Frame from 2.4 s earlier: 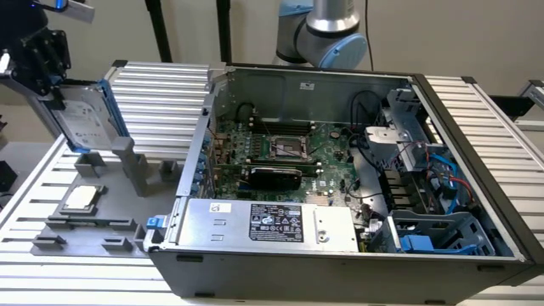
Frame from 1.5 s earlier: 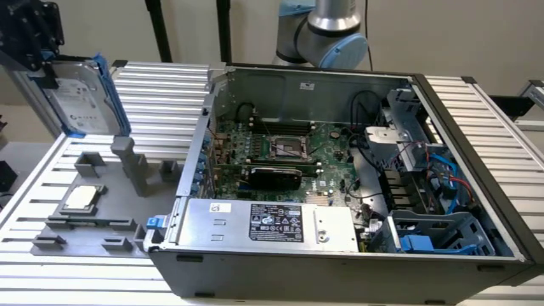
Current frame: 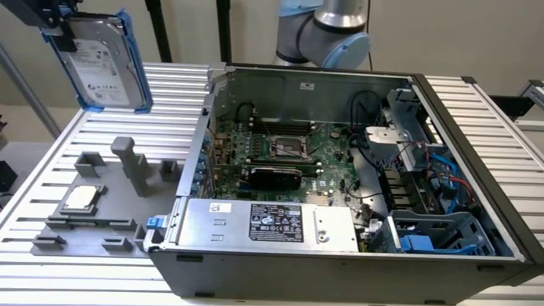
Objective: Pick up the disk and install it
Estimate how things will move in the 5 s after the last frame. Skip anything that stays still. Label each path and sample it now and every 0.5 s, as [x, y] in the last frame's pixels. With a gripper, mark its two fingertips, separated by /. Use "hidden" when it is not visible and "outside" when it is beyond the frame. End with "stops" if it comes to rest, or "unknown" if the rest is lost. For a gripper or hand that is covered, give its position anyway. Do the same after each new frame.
hard disk in blue caddy: [102, 63] [115, 61] [128, 59] [141, 57] [155, 55] [167, 56] [182, 60] [197, 64] [210, 68] [228, 73] [247, 77]
gripper: [79, 47]/[79, 47] [90, 39]/[90, 39] [104, 37]/[104, 37] [119, 36]/[119, 36] [134, 37]/[134, 37] [150, 38]/[150, 38] [165, 42]/[165, 42] [180, 46]/[180, 46] [196, 51]/[196, 51] [213, 56]/[213, 56] [231, 60]/[231, 60]

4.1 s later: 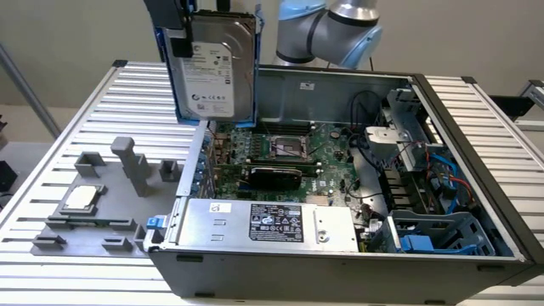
hard disk in blue caddy: [212, 69] [232, 74] [251, 78] [270, 83] [291, 88] [312, 93] [334, 98] [355, 104] [378, 109] [400, 115] [419, 123]
gripper: [199, 52]/[199, 52] [217, 56]/[217, 56] [235, 61]/[235, 61] [254, 65]/[254, 65] [273, 70]/[273, 70] [293, 74]/[293, 74] [314, 79]/[314, 79] [336, 84]/[336, 84] [358, 89]/[358, 89] [378, 97]/[378, 97] [396, 106]/[396, 106]

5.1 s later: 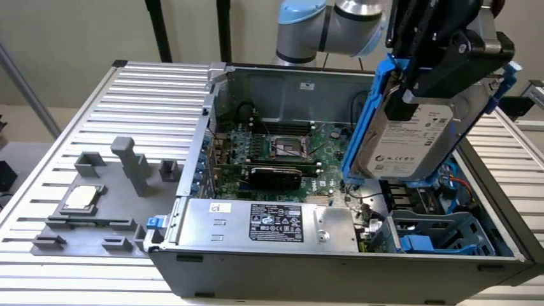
hard disk in blue caddy: [423, 125] [445, 133] [463, 141] [477, 147] [491, 153] [496, 156] [496, 156] [496, 156] [496, 156] [495, 157] [487, 164]
gripper: [400, 108]/[400, 108] [421, 116]/[421, 116] [445, 125]/[445, 125] [469, 132]/[469, 132] [486, 138]/[486, 138] [487, 138]/[487, 138] [487, 138]/[487, 138] [487, 138]/[487, 138] [486, 138]/[486, 138] [486, 139]/[486, 139] [481, 145]/[481, 145]

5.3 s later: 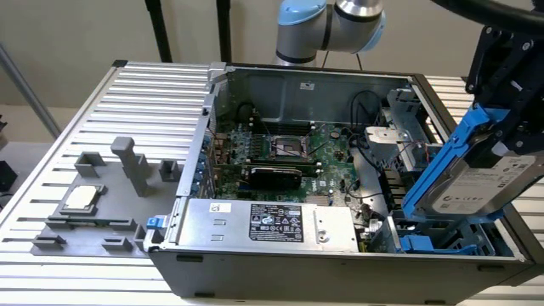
hard disk in blue caddy: [483, 167] [479, 172] [474, 177] [472, 181] [469, 183] [466, 184] [463, 187] [459, 190] [456, 193] [453, 196] [451, 199]
gripper: [478, 149]/[478, 149] [473, 156]/[473, 156] [471, 162]/[471, 162] [469, 165]/[469, 165] [466, 168]/[466, 168] [463, 170]/[463, 170] [460, 171]/[460, 171] [456, 174]/[456, 174] [451, 177]/[451, 177] [448, 180]/[448, 180] [446, 183]/[446, 183]

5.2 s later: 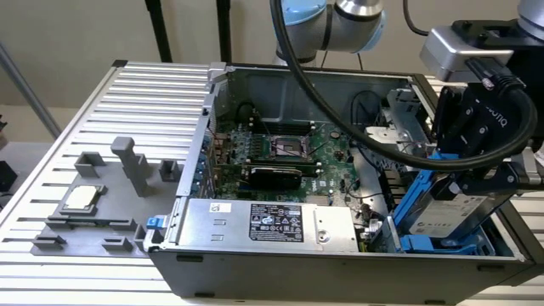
hard disk in blue caddy: [450, 201] [448, 203] [446, 206] [443, 209] [441, 212] [439, 214] [435, 222] [429, 237] stops
gripper: [444, 184]/[444, 184] [441, 187]/[441, 187] [437, 191]/[437, 191] [434, 195]/[434, 195] [431, 199]/[431, 199] [429, 202]/[429, 202] [427, 204]/[427, 204] [418, 173]/[447, 230] stops

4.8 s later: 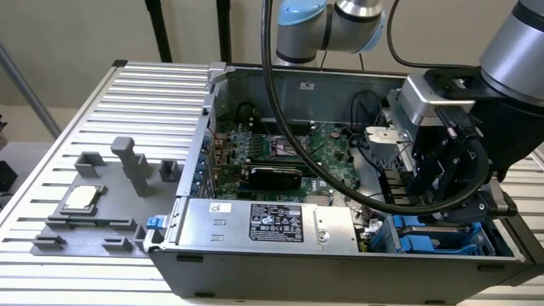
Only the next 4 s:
gripper: [418, 173]/[447, 230] [418, 173]/[447, 230] [432, 200]/[432, 200] [450, 191]/[450, 191] [469, 189]/[469, 189] [484, 191]/[484, 191] [481, 192]/[481, 192] [475, 193]/[475, 193] [469, 193]/[469, 193]

